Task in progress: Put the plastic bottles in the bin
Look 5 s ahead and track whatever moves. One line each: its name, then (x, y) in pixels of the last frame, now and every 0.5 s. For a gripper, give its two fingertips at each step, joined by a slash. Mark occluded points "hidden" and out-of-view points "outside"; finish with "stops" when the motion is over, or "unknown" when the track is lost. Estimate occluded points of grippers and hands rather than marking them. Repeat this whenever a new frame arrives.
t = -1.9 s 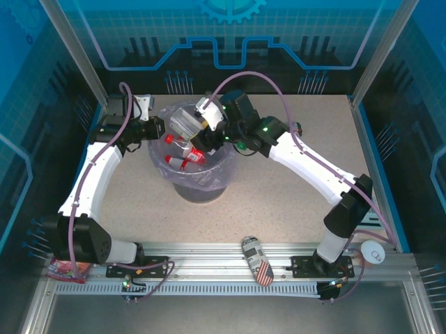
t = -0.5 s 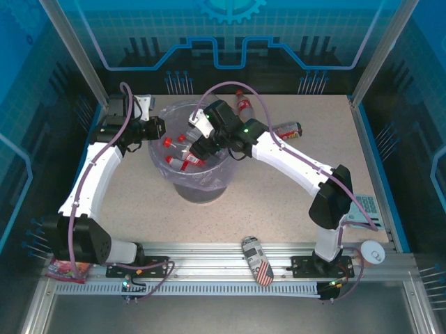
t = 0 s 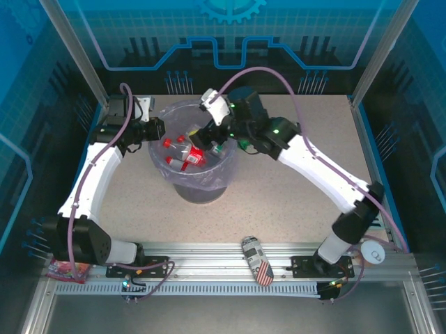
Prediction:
gray bin with plastic liner: (194, 150) (181, 147) (167, 144) (160, 142) (160, 142) (163, 142) (168, 142) stops
clear plastic bottle with pale label: (206, 141) (194, 140) (182, 139) (175, 138) (175, 138) (179, 137) (183, 137) stops
clear Coca-Cola bottle: hidden hidden hidden (224, 109) (223, 108) (223, 109) (225, 109) (224, 108) (225, 108) (227, 106) (226, 87)
green plastic bottle: (235, 136) (235, 136) (235, 136) (236, 137) (238, 139) (237, 146) (234, 154) (233, 157) (234, 155) (235, 152) (237, 148)
small red-capped cola bottle: (185, 152) (171, 150) (157, 148) (149, 147) (149, 147) (152, 146) (156, 146) stops
robot's left gripper: (161, 128)/(163, 128) (141, 131)/(143, 130) (118, 133)/(120, 132) (119, 133)/(121, 131) (120, 132)/(122, 130) (123, 130)/(126, 129) (129, 129)/(131, 128) stops
robot's right gripper: (192, 134)/(210, 113) (219, 106)/(241, 92) (220, 109)/(238, 101) (222, 119)/(239, 114) (224, 122)/(239, 119) (228, 122)/(239, 119) (226, 108)/(241, 105) (228, 125)/(243, 122) (231, 124)/(242, 123) (233, 126)/(239, 125) (234, 113)/(239, 113)

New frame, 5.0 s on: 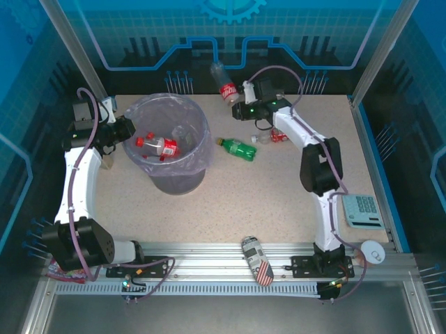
gray bin with plastic liner: (169, 142) (175, 143) (178, 143) (180, 143) stops
clear plastic bottle with pale label: (184, 137) (190, 138) hidden hidden hidden (198, 139) stops
clear Coca-Cola bottle: (226, 87) (216, 66) (182, 93) (168, 124) (179, 147) stops
small red-capped cola bottle: (157, 146) (164, 145) (167, 145) stops
robot's left gripper: (130, 128)/(133, 127) (138, 127)/(140, 126) (143, 126)/(145, 125) (143, 125)/(146, 125) stops
robot's right gripper: (234, 113)/(239, 112) (227, 99)/(233, 97) (186, 131)/(191, 127) (179, 141)/(189, 132) (179, 135)/(189, 126) (167, 124)/(176, 117) (166, 136)/(173, 128) (169, 123)/(179, 113) (205, 111)/(217, 104) (233, 121)/(253, 117) (264, 133)/(287, 141)

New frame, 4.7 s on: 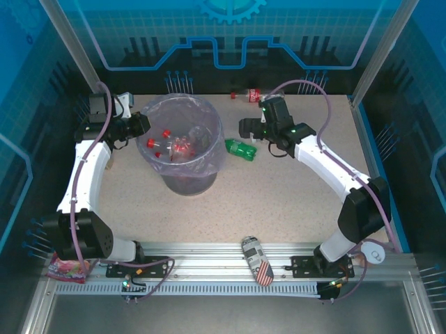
clear Coca-Cola bottle: (182, 149) (182, 149) (182, 149) (183, 150) (183, 150) (183, 150) (182, 150) (184, 151) (187, 153) stops
white-capped bottle with red and green label: (278, 133) (278, 132) (277, 131) (277, 129) (279, 131) (285, 135) (289, 132) (278, 116) (245, 109) (201, 111) (193, 121)
robot's right gripper: (244, 126)/(269, 126) (272, 135)/(292, 147) (275, 133)/(290, 149) (272, 126)/(286, 142) (276, 123)/(289, 138) (281, 129)/(291, 139) (286, 124)/(296, 132) (281, 107)/(290, 113) (223, 96)/(233, 94) (182, 107)/(192, 102) (183, 120)/(194, 113)

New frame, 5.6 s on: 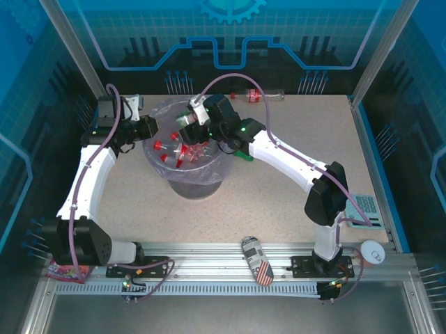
white-capped bottle with red and green label: (194, 134) (198, 141) (196, 140) (197, 140) (204, 139) (206, 139) (207, 139) stops
green plastic bottle: (238, 149) (238, 149) (238, 149) (238, 149) (238, 149) (238, 149) (238, 149) (239, 148) (239, 146) (241, 145) (247, 135)
robot's right gripper: (183, 132)/(199, 122) (182, 128)/(196, 119) (176, 128)/(188, 119) (173, 131)/(189, 120) (180, 115)/(198, 100) (234, 108)/(254, 100) (242, 130)/(260, 122) (236, 147)/(253, 138) (231, 156)/(247, 148) (234, 155)/(246, 149) (238, 145)/(250, 141)

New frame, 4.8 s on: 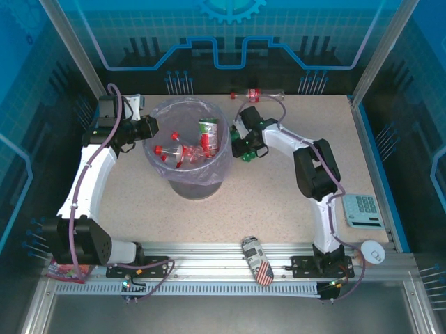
gray bin with plastic liner: (188, 147) (190, 148) (197, 151) (203, 154) (204, 156) (204, 156) (203, 156) (199, 154) (195, 153) (192, 152) (191, 151)
clear Coca-Cola bottle: (192, 155) (195, 156) (201, 159) (206, 163) (206, 164) (207, 165) (206, 165) (203, 163) (199, 161) (197, 159) (196, 158)
white-capped bottle with red and green label: (208, 139) (211, 141) (220, 145) (226, 150) (227, 152) (228, 152) (227, 152) (222, 148) (217, 145) (215, 143) (213, 141)
green plastic bottle: (242, 145) (255, 120) (263, 105) (224, 112) (206, 124) (195, 142) (191, 155) (187, 154) (183, 153) (181, 152) (179, 151)
small red-capped cola bottle: (176, 153) (179, 154) (185, 157) (191, 160) (192, 159) (193, 159) (191, 159) (187, 158) (183, 156) stops
robot's left gripper: (154, 126)/(157, 126) (156, 126)/(159, 126) (166, 128)/(169, 127) (174, 130)/(176, 130) (175, 130)/(178, 130) (176, 130)/(178, 130) (176, 131)/(179, 131) (175, 130)/(178, 131) (165, 131)/(167, 131) (154, 131)/(156, 131) (154, 131)/(156, 131)
robot's right gripper: (235, 153)/(247, 148) (246, 130)/(258, 126) (256, 117)/(269, 111) (223, 128)/(230, 115) (209, 137)/(207, 121) (202, 146)/(197, 131) (207, 151)/(197, 124) (206, 136)/(203, 105) (223, 104)/(237, 80) (248, 85)/(269, 80) (250, 93)/(265, 97)

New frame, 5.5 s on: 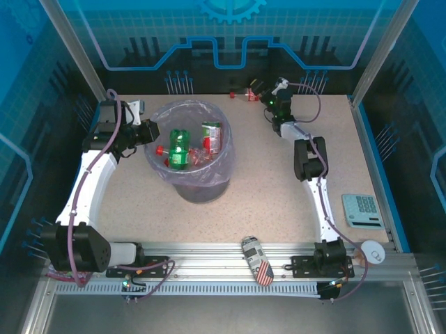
clear Coca-Cola bottle: (257, 95) (259, 101) (260, 108) (262, 120) (263, 130) (264, 140) (265, 150) (267, 160) (266, 157) (266, 153) (266, 150)
green plastic bottle: (178, 150) (177, 150) (176, 151) (176, 151) (176, 151) (176, 152) (175, 154) (175, 155) (174, 157) stops
robot's right gripper: (253, 82)/(262, 89) (255, 91)/(263, 100) (268, 92)/(275, 101) (258, 86)/(268, 93) (253, 103)/(265, 109) (249, 88)/(263, 93) (239, 119)/(254, 124) (270, 130)/(294, 128) (273, 165)/(279, 142) (263, 165)/(263, 144) (259, 162)/(258, 145)

